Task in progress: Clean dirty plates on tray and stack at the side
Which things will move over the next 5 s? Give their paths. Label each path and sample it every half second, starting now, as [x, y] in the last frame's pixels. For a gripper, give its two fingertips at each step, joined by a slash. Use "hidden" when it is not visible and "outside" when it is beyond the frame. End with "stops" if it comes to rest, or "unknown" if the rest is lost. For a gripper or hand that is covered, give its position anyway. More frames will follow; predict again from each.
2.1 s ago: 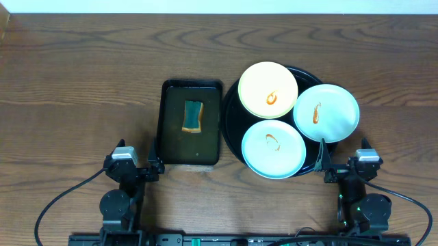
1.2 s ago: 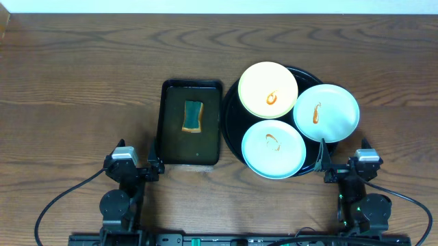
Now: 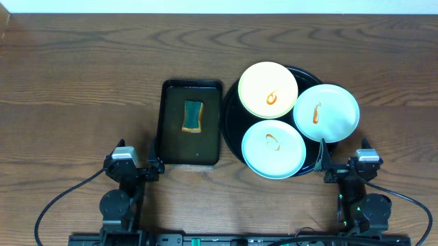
green and yellow sponge: [193, 116] [193, 116] [193, 116] [193, 116] [193, 116] [193, 116] [194, 116] [194, 117] [195, 109] [195, 100] [193, 88]
robot's left gripper: [124, 141]/[153, 139] [126, 146]/[155, 143] [138, 136]/[166, 135] [142, 127]/[170, 125] [148, 105]/[173, 101] [174, 106]/[197, 106] [184, 118]/[201, 119] [193, 120]/[197, 120] [192, 114]/[194, 114] [191, 103]/[193, 103] [190, 88]/[192, 88]
robot's right gripper: [323, 140]/[361, 140] [322, 140]/[359, 142] [316, 138]/[351, 142] [299, 136]/[329, 138] [291, 140]/[318, 141] [294, 140]/[320, 141] [294, 140]/[320, 141] [294, 141]/[321, 142] [299, 144]/[320, 147] [297, 149]/[314, 153] [295, 147]/[310, 150]

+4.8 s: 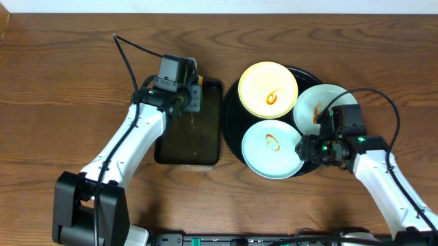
green and yellow sponge: [194, 92] [192, 84] [191, 85] [190, 91] [191, 99] [203, 101] [235, 121] [267, 140] [263, 138] [249, 126] [227, 114]
light blue plate with curled stain: [274, 149] [274, 149] [274, 149] [272, 148] [270, 148] [263, 150] stops
robot's left gripper: [191, 93]/[192, 94] [189, 85]/[191, 85] [189, 87]/[190, 87] [187, 94]/[188, 94] [188, 104]/[190, 104] [201, 104]/[202, 104] [228, 102]/[230, 102] [268, 143]/[269, 143] [268, 149]/[269, 149] [249, 135]/[251, 135] [226, 121]/[228, 120]
robot's right gripper: [296, 149]/[312, 152] [295, 147]/[309, 150] [296, 150]/[304, 151] [297, 154]/[301, 155] [298, 148]/[298, 148] [291, 148]/[291, 148] stops

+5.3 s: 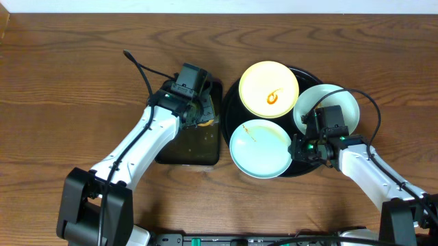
green and yellow sponge: [205, 111] [223, 120] [242, 128] [255, 131] [246, 116] [224, 111] [208, 111] [203, 112] stops
light blue plate with curled stain: [261, 149] [261, 149] [261, 148] [261, 148] [261, 148] [261, 149] [261, 149] [262, 149] [265, 149] [279, 141] [287, 137]
robot's left gripper: [202, 113]/[204, 112] [242, 126]/[244, 126] [259, 144]/[260, 144] [249, 133]/[250, 134] [245, 121]/[247, 121] [219, 112]/[221, 112] [200, 112]/[202, 112] [200, 112]/[202, 112] [199, 116]/[201, 115] stops
robot's right gripper: [289, 149]/[292, 150] [287, 150]/[293, 151] [289, 150]/[291, 151] [290, 151]/[290, 151] [290, 151]/[290, 151] [286, 152]/[294, 153] [288, 153]/[294, 154] [289, 155]/[290, 155] [292, 151]/[292, 151] [315, 137]/[315, 137] [319, 131]/[319, 131]

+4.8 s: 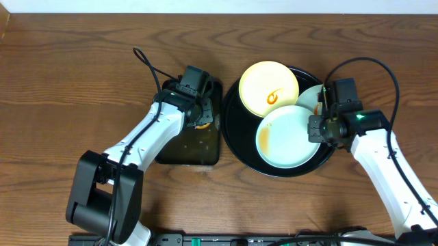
light blue plate with curled stain: [288, 137] [285, 138] [285, 142] [282, 137] [281, 127] [292, 114] [302, 102] [349, 109] [405, 122] [387, 122] [387, 122]
robot's right gripper: [319, 130]/[319, 130] [311, 131]/[311, 131] [314, 134]/[314, 134] [320, 114]/[320, 114] [296, 103]/[296, 103] [295, 97]/[295, 97] [325, 95]/[325, 95] [406, 110]/[406, 110] [435, 144]/[435, 144] [411, 143]/[413, 145] [401, 109]/[409, 116]

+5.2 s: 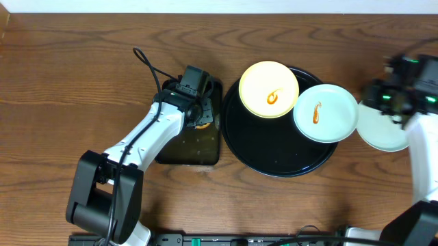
green and yellow sponge: [202, 114] [202, 114] [202, 114] [202, 114] [210, 107] [229, 106] [252, 114] [263, 118] [253, 117] [239, 109] [216, 102]
yellow plate: [269, 90] [269, 90] [266, 90] [260, 99] [254, 114] [253, 119] stops
robot's left gripper: [199, 115]/[200, 115] [199, 116]/[200, 115] [199, 116]/[200, 116] [199, 116]/[200, 116] [203, 113]/[204, 113] [240, 102]/[241, 102] [263, 116]/[264, 115] [269, 121]/[271, 121] [259, 126]/[260, 126] [240, 114]/[242, 113] [206, 106]/[207, 105]
robot's right gripper: [363, 90]/[371, 92] [293, 88]/[305, 86] [289, 86]/[301, 85] [282, 97]/[286, 97] [279, 109]/[279, 109] [276, 113]/[276, 113] stops

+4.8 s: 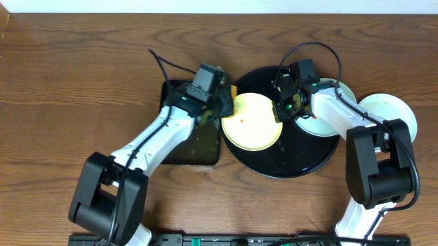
green and yellow sponge: [228, 101] [199, 105] [199, 112] [198, 120] [202, 105] [203, 105] [188, 81] [184, 77] [182, 79] [205, 92] [233, 107]
robot's left gripper: [225, 105]/[226, 105] [196, 108]/[198, 108] [192, 124]/[194, 123] [198, 123]/[199, 122] [201, 108]/[202, 108] [202, 107]/[203, 107] [185, 80]/[187, 81] [183, 79]/[184, 79] [181, 80]/[183, 80] [199, 111]/[201, 110] [239, 107]/[240, 107]

